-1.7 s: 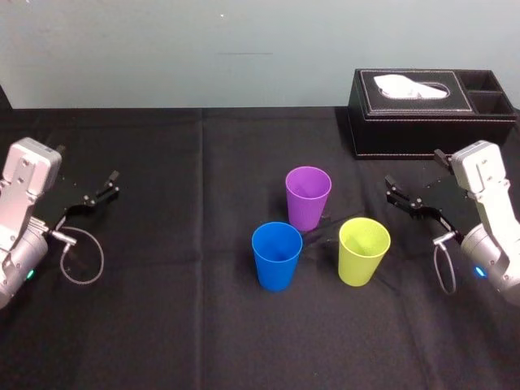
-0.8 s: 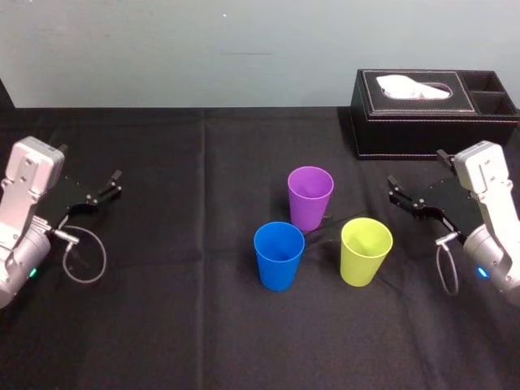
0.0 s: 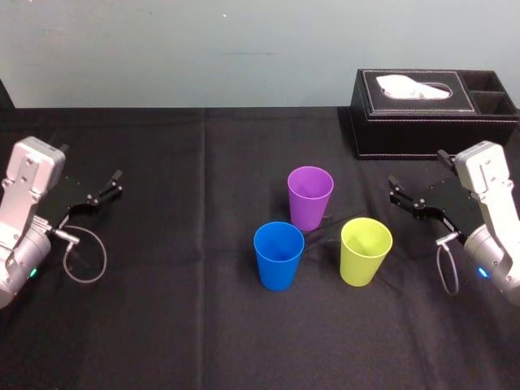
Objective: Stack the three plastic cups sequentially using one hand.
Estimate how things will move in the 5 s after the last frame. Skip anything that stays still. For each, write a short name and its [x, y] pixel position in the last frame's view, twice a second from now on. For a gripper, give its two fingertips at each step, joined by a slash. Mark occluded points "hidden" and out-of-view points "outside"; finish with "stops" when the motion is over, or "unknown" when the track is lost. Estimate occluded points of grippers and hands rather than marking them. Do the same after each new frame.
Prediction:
robot's right gripper: [391, 178]/[436, 155] [403, 190]/[449, 169] [425, 207]/[471, 184] [425, 229]/[467, 200] [410, 270]/[443, 234] [383, 287]/[412, 249] [367, 276]/[395, 239] [347, 272]/[374, 235] [343, 264]/[371, 230] [346, 260]/[367, 233] [347, 259]/[367, 234]

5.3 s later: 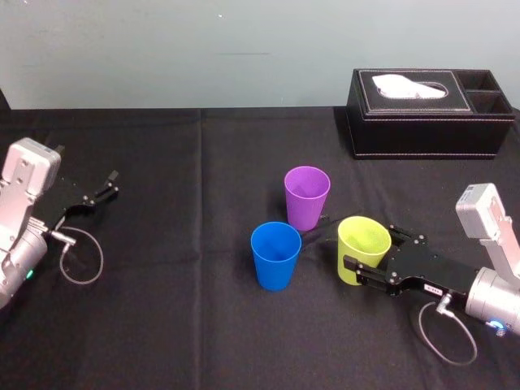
lime green plastic cup: [363, 249] [373, 220] [376, 194] [355, 179] [334, 165] [319, 157] [315, 160] [314, 166] [314, 172] [310, 193] [310, 193]
robot's right gripper: [347, 259]/[367, 234] [357, 236]/[379, 209] [360, 199]/[382, 172] [329, 172]/[352, 145] [308, 164]/[330, 139] [301, 166]/[322, 140] [297, 169]/[318, 144] [298, 175]/[318, 150] [296, 177]/[319, 150] [295, 180]/[323, 146] [298, 176]/[326, 141]

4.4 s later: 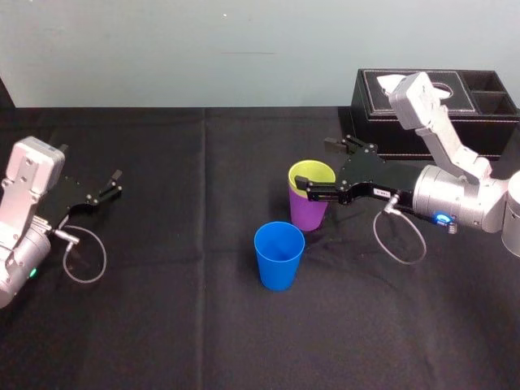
robot's right gripper: [295, 180]/[323, 146] [296, 178]/[324, 144] [311, 177]/[339, 140] [324, 210]/[350, 169] [330, 240]/[354, 198] [320, 267]/[342, 225] [307, 279]/[328, 238] [292, 280]/[311, 240] [276, 277]/[294, 237] [264, 274]/[282, 236] [261, 272]/[279, 235]

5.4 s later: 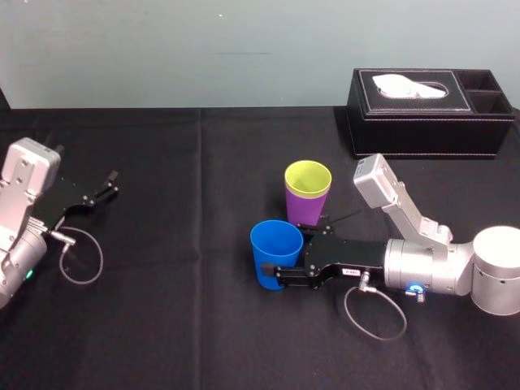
blue plastic cup: [276, 253] [278, 244] [281, 235] [298, 198] [308, 169] [313, 153] [313, 148] [314, 151] [316, 154] [317, 157] [313, 176]
robot's right gripper: [263, 267]/[277, 239] [263, 267]/[277, 239] [265, 251]/[279, 221] [283, 208]/[300, 179] [291, 178]/[309, 152] [295, 161]/[314, 136] [295, 157]/[313, 133] [296, 160]/[314, 137] [299, 166]/[317, 144] [300, 168]/[318, 145] [297, 172]/[322, 141]

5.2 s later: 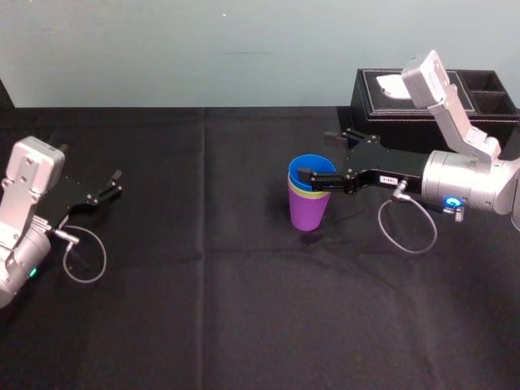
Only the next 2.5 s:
robot's right gripper: [297, 172]/[322, 141] [298, 170]/[324, 139] [333, 139]/[364, 112] [369, 154]/[403, 130] [382, 170]/[416, 148] [382, 170]/[416, 147]

